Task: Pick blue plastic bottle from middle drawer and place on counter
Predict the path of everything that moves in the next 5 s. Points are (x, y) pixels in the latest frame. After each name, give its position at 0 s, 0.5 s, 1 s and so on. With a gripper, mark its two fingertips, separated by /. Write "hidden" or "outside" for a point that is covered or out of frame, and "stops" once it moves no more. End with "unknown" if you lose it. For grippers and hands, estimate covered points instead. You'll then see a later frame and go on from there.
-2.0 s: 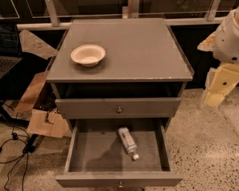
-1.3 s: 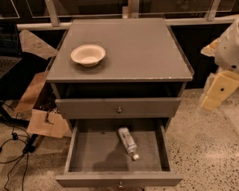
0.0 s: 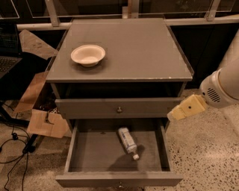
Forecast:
robot gripper with yellow fingers: (169, 118)/(171, 115) (163, 121)/(165, 118) (157, 125)/(159, 122) (152, 128)/(154, 126) (150, 131)/(153, 128) (145, 136)/(147, 133) (132, 145)/(135, 142) (127, 147)/(130, 144) (122, 149)/(125, 146) (123, 149)/(126, 146) (125, 150)/(127, 147)

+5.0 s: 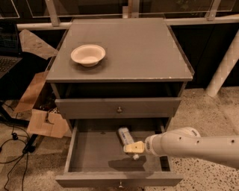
plastic bottle with blue and white label: (128, 143) (128, 143) (128, 143) (128, 143) (128, 143) (128, 143) (128, 143) (128, 143) (128, 143) (129, 142) (133, 140)
robot gripper with yellow fingers: (125, 150)/(127, 147) (124, 147)/(126, 144) (120, 146)/(122, 143) (116, 147)/(118, 144) (115, 149)/(117, 146) (115, 150)/(117, 147) (115, 150)/(118, 147) (117, 150)/(120, 147) (117, 150)/(122, 147) (123, 151)/(132, 146) (131, 150)/(141, 145)

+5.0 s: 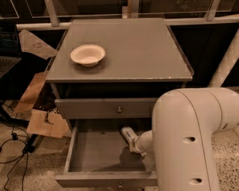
robot gripper with yellow fingers: (131, 150)/(141, 145) (132, 150)/(141, 145) (132, 150)/(141, 145) (132, 150)/(141, 145) (133, 151)/(141, 146) (134, 153)/(142, 146) (137, 152)/(144, 146) (136, 152)/(143, 145) (136, 153)/(143, 145) (136, 153)/(143, 145) (138, 151)/(145, 143)

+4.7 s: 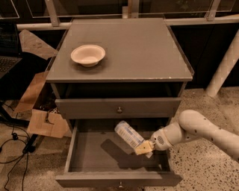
plastic bottle with blue and white label: (133, 138) (134, 134) (135, 131) (136, 122) (131, 119) (124, 100) (121, 77) (122, 72) (124, 53) (128, 34) (130, 29)
robot gripper with yellow fingers: (136, 153)/(143, 145) (139, 151)/(147, 142) (142, 149)/(150, 139) (144, 141)/(152, 130) (140, 140)/(148, 128) (134, 124)/(144, 111) (130, 104)/(141, 89) (130, 98)/(141, 84) (133, 78)/(144, 64) (136, 57)/(146, 45) (137, 52)/(146, 40)

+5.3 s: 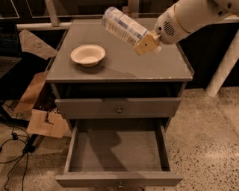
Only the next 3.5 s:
plastic bottle with blue and white label: (130, 30) (134, 28) (134, 26) (141, 33) (138, 38) (139, 38) (138, 38) (134, 40)
robot gripper with yellow fingers: (137, 52)/(146, 40) (140, 48)/(149, 37) (139, 44)/(149, 34) (143, 49)/(154, 39) (139, 52)/(152, 43) (140, 52)/(153, 43) (139, 53)/(152, 44) (135, 53)/(147, 44)

